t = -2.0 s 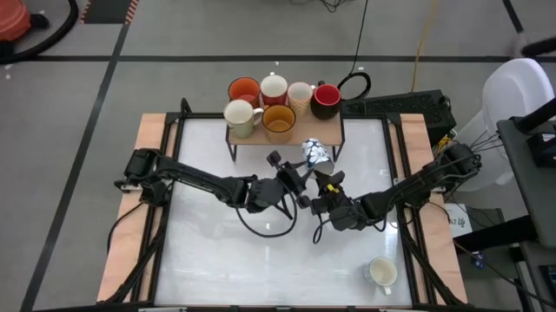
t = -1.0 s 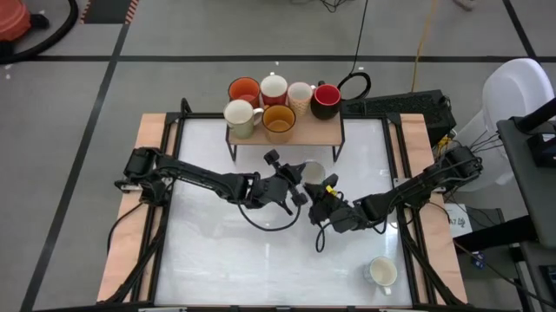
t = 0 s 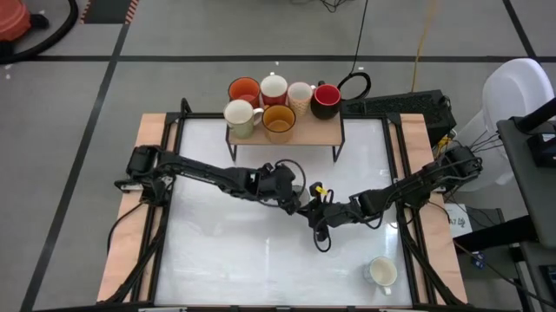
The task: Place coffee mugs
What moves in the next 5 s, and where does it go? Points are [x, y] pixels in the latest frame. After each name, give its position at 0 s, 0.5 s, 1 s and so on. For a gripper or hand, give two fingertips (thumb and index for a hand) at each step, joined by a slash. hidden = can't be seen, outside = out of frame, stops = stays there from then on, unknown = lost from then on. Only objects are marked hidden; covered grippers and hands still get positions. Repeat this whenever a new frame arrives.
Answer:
white mug with blue leafy pattern: [299, 196] [299, 196] [296, 193] [299, 189] [301, 186] [303, 182] [303, 182] [302, 183] [302, 182] [306, 188] [305, 211]
robot's left gripper: [289, 179]/[299, 191] [287, 179]/[295, 190] [291, 183]/[291, 183] [294, 182]/[294, 182] [296, 169]/[296, 170] [297, 167]/[297, 167] [297, 168]/[297, 169] [297, 170]/[298, 170] [297, 169]/[298, 170] [298, 180]/[298, 197] [294, 210]/[286, 224]
robot's right gripper: [296, 210]/[296, 209] [296, 210]/[296, 209] [294, 208]/[294, 206] [307, 201]/[309, 191] [315, 198]/[318, 186] [315, 194]/[319, 182] [314, 187]/[315, 184] [311, 190]/[315, 179] [312, 188]/[313, 185] [318, 193]/[318, 190] [319, 210]/[318, 207]

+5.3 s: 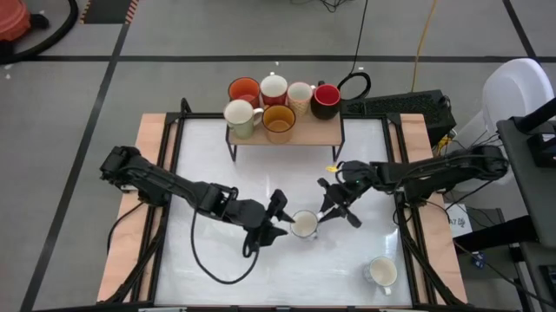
white mug with blue leafy pattern: [305, 224] [303, 223] [302, 223] [297, 209] [289, 183] [283, 181] [284, 182] [283, 183] [288, 185] stops
robot's left gripper: [295, 220]/[288, 230] [297, 230]/[290, 240] [293, 228]/[290, 234] [288, 218]/[288, 219] [285, 196]/[285, 197] [283, 194]/[283, 195] [284, 195]/[284, 197] [285, 194]/[285, 196] [289, 200]/[288, 202] [292, 199]/[292, 201] [288, 185]/[287, 207]
robot's right gripper: [318, 220]/[316, 218] [313, 218]/[311, 216] [313, 218]/[311, 216] [307, 207]/[305, 197] [297, 210]/[295, 197] [286, 202]/[284, 192] [288, 199]/[287, 193] [287, 195]/[284, 189] [295, 197]/[290, 192] [292, 194]/[292, 194] [298, 193]/[297, 192]

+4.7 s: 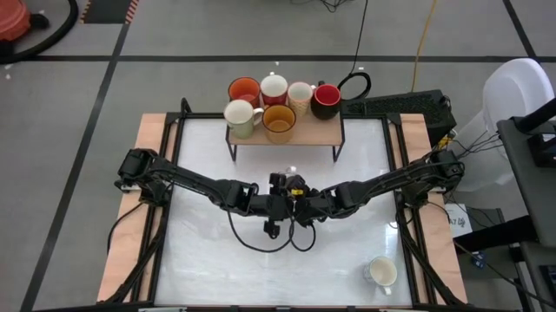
white mug with blue leafy pattern: [286, 183] [293, 183] [303, 183] [310, 147] [312, 134] [311, 126] [309, 126] [307, 127] [300, 124] stops
human hand: outside outside outside outside outside outside [368, 310]/[374, 301] [364, 310]/[369, 301] [353, 306]/[365, 297] outside outside
robot's left gripper: [292, 197]/[291, 205] [275, 174]/[277, 197] [245, 168]/[251, 186] [247, 173]/[252, 190] stops
robot's right gripper: [294, 195]/[293, 194] [301, 194]/[300, 194] [312, 193]/[312, 193] [320, 158]/[319, 158] [321, 144]/[320, 143] [316, 138]/[315, 137] [318, 136]/[318, 136] [315, 135]/[315, 135] [309, 131]/[307, 130] [308, 130]/[304, 126] [310, 128]/[306, 123]

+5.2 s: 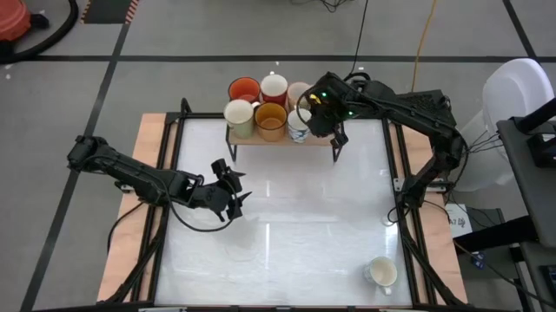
robot's left gripper: [245, 175]/[251, 192] [245, 176]/[251, 193] [246, 176]/[251, 193] [246, 176]/[251, 193] [246, 176]/[251, 193] [246, 176]/[252, 193] [246, 181]/[251, 199] [246, 185]/[250, 203] [249, 187]/[252, 206] [261, 196]/[263, 214] [264, 199]/[265, 217]
robot's right gripper: [310, 129]/[307, 123] [312, 141]/[312, 139] [309, 138]/[309, 138] [306, 136]/[306, 136] [322, 158]/[322, 158] [338, 207]/[338, 207] [348, 234]/[348, 234] [361, 237]/[361, 235] [368, 243]/[372, 234] [373, 256]/[377, 243] [379, 266]/[380, 254]

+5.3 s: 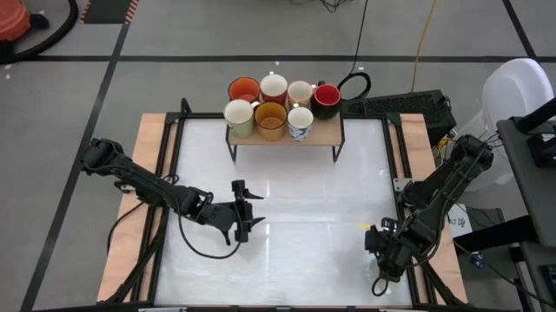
white mug with blue geometric pattern: [380, 272] [380, 272] [378, 271] [368, 261] [353, 247] [338, 233] [328, 224] [321, 218] [316, 215] [310, 215] [307, 212]
robot's left gripper: [264, 199]/[265, 217] [264, 199]/[265, 217] [264, 199]/[265, 217] [264, 198]/[265, 217] [264, 197]/[266, 215] [266, 197]/[268, 216] [275, 202]/[276, 226] [285, 206]/[284, 232] [283, 200]/[285, 225] [284, 194]/[287, 219] [286, 195]/[287, 221]
robot's right gripper: [379, 263]/[380, 252] [379, 263]/[379, 254] [379, 259]/[379, 258] [375, 256]/[375, 255] [360, 243]/[360, 242] [341, 223]/[341, 222] [328, 215]/[328, 215] [322, 210]/[322, 210] [318, 209]/[318, 209] [311, 214]/[311, 213] [309, 211]/[309, 211]

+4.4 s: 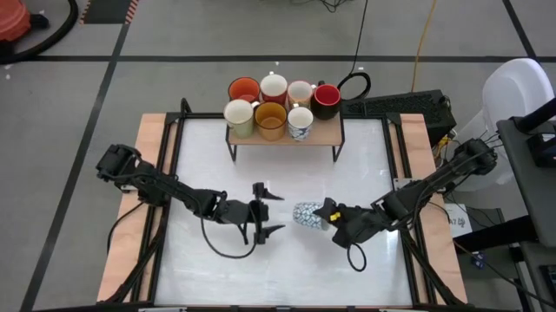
robot's left gripper: [284, 201]/[284, 226] [286, 192]/[287, 218] [286, 201]/[285, 226] [290, 202]/[289, 227] [297, 207]/[295, 232] [296, 205]/[294, 229] [297, 207]/[295, 231] [298, 208]/[296, 229] [298, 206]/[296, 227] [298, 202]/[297, 223] [297, 197]/[298, 217]
robot's right gripper: [313, 212]/[313, 212] [309, 212]/[309, 212] [308, 212]/[308, 212] [307, 214]/[307, 214] [307, 214]/[307, 214] [307, 214]/[306, 214] [305, 217]/[305, 217] [305, 217]/[305, 216] [304, 215]/[303, 212] [311, 206]/[311, 202] [330, 204]/[341, 189]

